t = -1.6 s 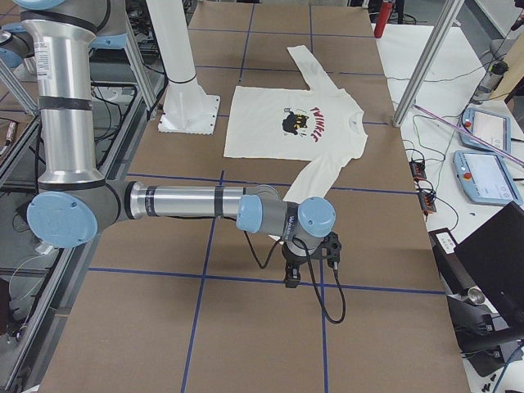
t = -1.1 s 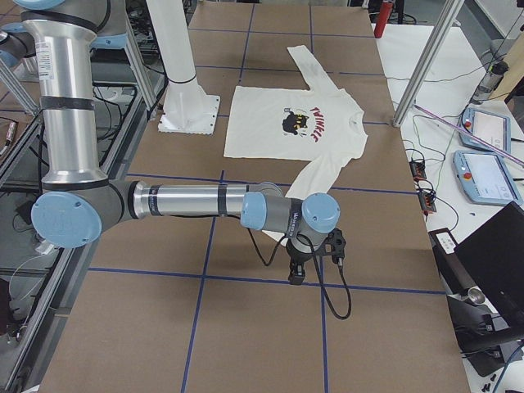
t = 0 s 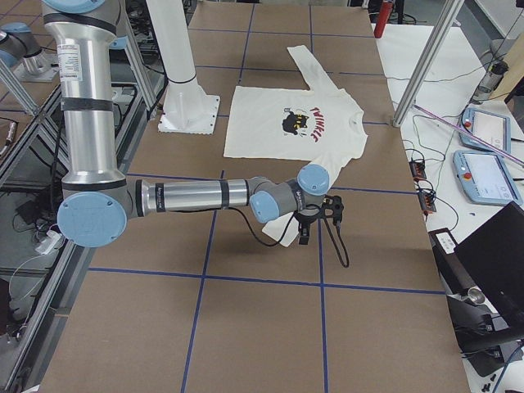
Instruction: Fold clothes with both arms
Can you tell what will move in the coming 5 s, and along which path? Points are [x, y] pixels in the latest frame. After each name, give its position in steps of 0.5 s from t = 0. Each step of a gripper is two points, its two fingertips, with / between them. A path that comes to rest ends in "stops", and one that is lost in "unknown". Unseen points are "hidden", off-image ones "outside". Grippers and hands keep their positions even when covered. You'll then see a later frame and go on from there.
robot's right gripper: [302, 216]/[302, 240] [286, 215]/[289, 237] [281, 228]/[283, 250] [279, 230]/[282, 251] [279, 229]/[281, 249] [277, 234]/[278, 248] [278, 239]/[278, 242] [281, 231]/[281, 232] [297, 191]/[297, 191] [311, 139]/[311, 139] [323, 88]/[323, 89]

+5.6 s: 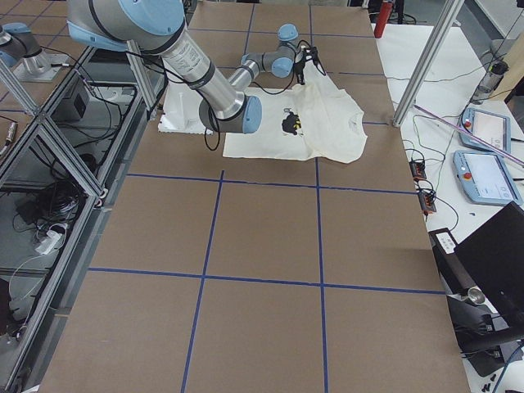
robot's left gripper: outside outside outside outside/[308, 6] [301, 19]/[303, 25] [297, 37]/[300, 44] [296, 42]/[299, 50] stops
robot's right gripper: [303, 84]/[303, 84] [302, 77]/[303, 81] [302, 69]/[304, 82] [302, 76]/[302, 90] [303, 106]/[305, 119] [302, 126]/[305, 141] [300, 131]/[303, 148] stops

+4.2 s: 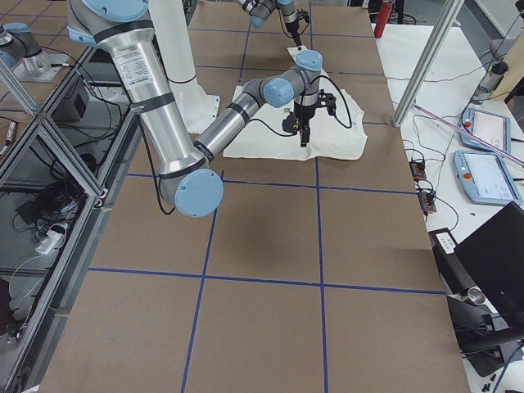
robot's left gripper: [295, 43]/[299, 50] [296, 43]/[299, 51] [296, 45]/[299, 50] [296, 46]/[299, 50] [297, 47]/[298, 50] [298, 48]/[298, 49] [299, 51]/[299, 51] [312, 56]/[312, 56] [317, 69]/[317, 69] [327, 88]/[327, 88] [308, 112]/[308, 112]
robot's right gripper: [300, 130]/[303, 146] [300, 130]/[303, 146] [300, 130]/[303, 146] [300, 130]/[303, 146] [300, 130]/[303, 146] [300, 130]/[303, 146] [299, 132]/[302, 148] [297, 143]/[298, 160] [295, 153]/[295, 171] [286, 176]/[287, 195] [285, 183]/[285, 202]

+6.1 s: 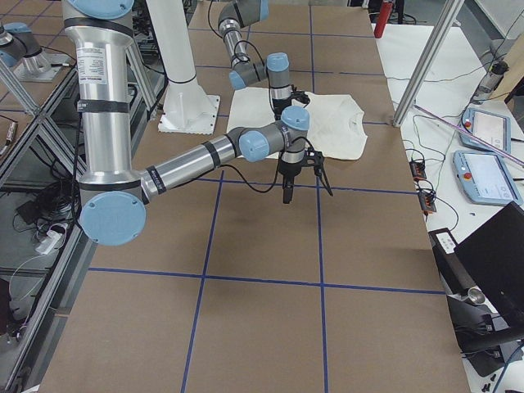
robot's left gripper: [285, 140]/[288, 142] [281, 132]/[287, 138] [278, 110]/[281, 118] [273, 80]/[271, 89] [268, 70]/[265, 78] [266, 70]/[263, 78] [265, 70]/[263, 78] [265, 70]/[263, 78] [265, 70]/[263, 78] [263, 72]/[262, 80] [238, 81]/[240, 89]
robot's right gripper: [286, 183]/[286, 202] [287, 182]/[287, 201] [288, 165]/[286, 184] [269, 145]/[264, 162] [238, 140]/[233, 155] [230, 144]/[224, 158] [229, 148]/[224, 161] [228, 153]/[225, 160] [227, 152]/[226, 154] [227, 148]/[227, 148] [231, 147]/[230, 147]

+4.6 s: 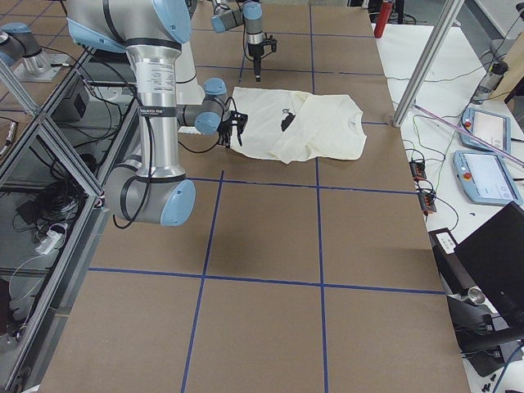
white long-sleeve shirt: [295, 125] [295, 125] [296, 125] [296, 125] [296, 125] [296, 125] [296, 125] [295, 124] [293, 122] [281, 118] [274, 116]
robot's left gripper: [259, 74]/[258, 82] [232, 83]/[234, 91] [229, 85]/[232, 94] [236, 84]/[239, 92] [236, 83]/[239, 92] [235, 85]/[238, 93] [236, 88]/[237, 92] [236, 89]/[237, 90] [234, 81]/[234, 82] [218, 67]/[218, 67] [212, 62]/[212, 63]
robot's right gripper: [228, 147]/[228, 147] [231, 146]/[231, 147] [233, 144]/[233, 144] [234, 143]/[233, 144] [234, 143]/[233, 144] [234, 144]/[233, 144] [234, 143]/[234, 144] [235, 143]/[234, 144] [235, 139]/[234, 139] [219, 128]/[218, 129] [211, 123]/[210, 124]

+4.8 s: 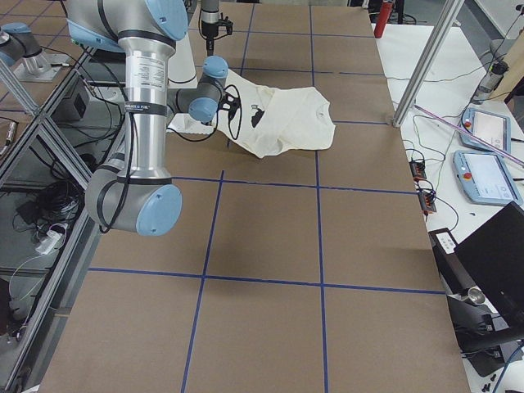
white long-sleeve shirt: [271, 115] [278, 116] [284, 116] [290, 116] [294, 117] [298, 117] stops
robot's left gripper: [210, 63]/[210, 63] [221, 61]/[221, 61] [245, 58]/[245, 58] [265, 59]/[266, 59] [295, 66]/[296, 66] [305, 76]/[305, 76] [309, 77]/[309, 77] [310, 78]/[310, 78] [310, 76]/[313, 81] [308, 66]/[313, 74] [305, 58]/[310, 66]
robot's right gripper: [209, 124]/[209, 124] [226, 123]/[225, 124] [262, 119]/[261, 120] [287, 118]/[286, 119] [320, 121]/[320, 122] [336, 136]/[336, 137] [336, 139]/[336, 140] [335, 137]/[335, 138] [335, 134]/[332, 142] [316, 129]/[312, 146] [286, 140]/[280, 157]

